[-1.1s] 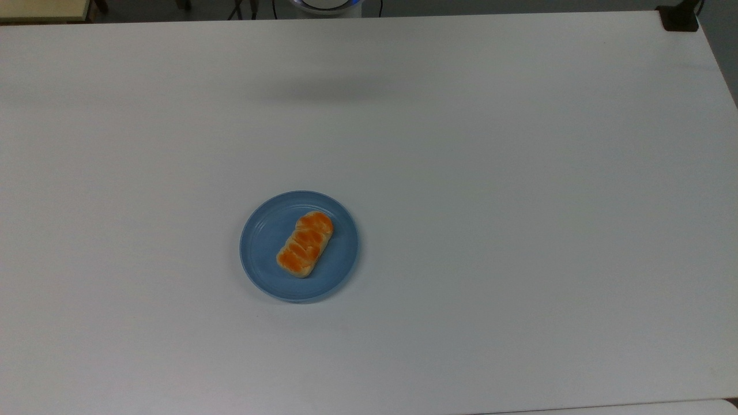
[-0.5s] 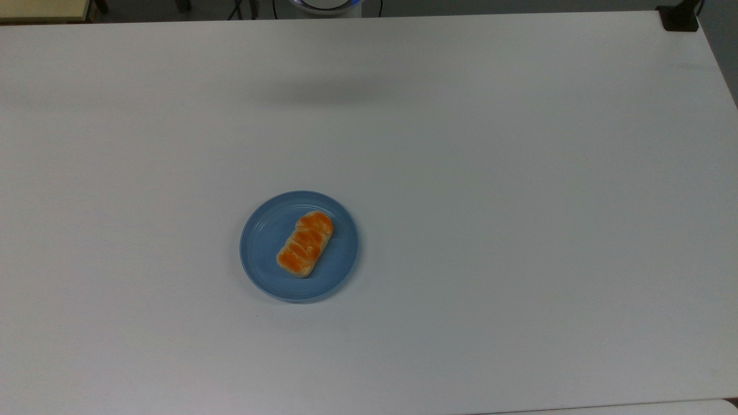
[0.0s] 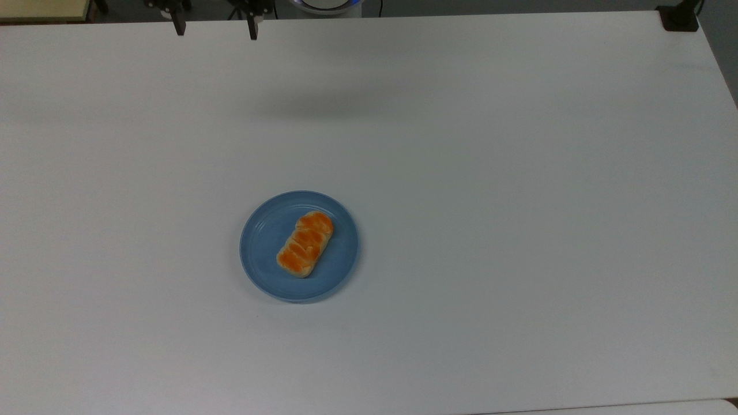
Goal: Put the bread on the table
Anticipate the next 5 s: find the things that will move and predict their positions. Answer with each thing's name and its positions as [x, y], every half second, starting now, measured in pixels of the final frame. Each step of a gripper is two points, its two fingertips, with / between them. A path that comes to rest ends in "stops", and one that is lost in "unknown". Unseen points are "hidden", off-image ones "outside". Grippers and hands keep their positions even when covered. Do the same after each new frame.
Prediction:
toasted bread loaf: [306, 243] [306, 243] [306, 243] [303, 245] [298, 248] [281, 241] [230, 193] [119, 154] [110, 168] stops
black robot gripper: [181, 35]/[254, 39] [211, 132]/[276, 145] [252, 185]/[305, 209] [277, 216]/[311, 237] [291, 233]/[303, 241] [276, 225]/[287, 232] [221, 176]/[233, 181] [106, 141]/[119, 144] [95, 156]/[107, 157] [86, 164]/[105, 160] [65, 161]/[115, 154]

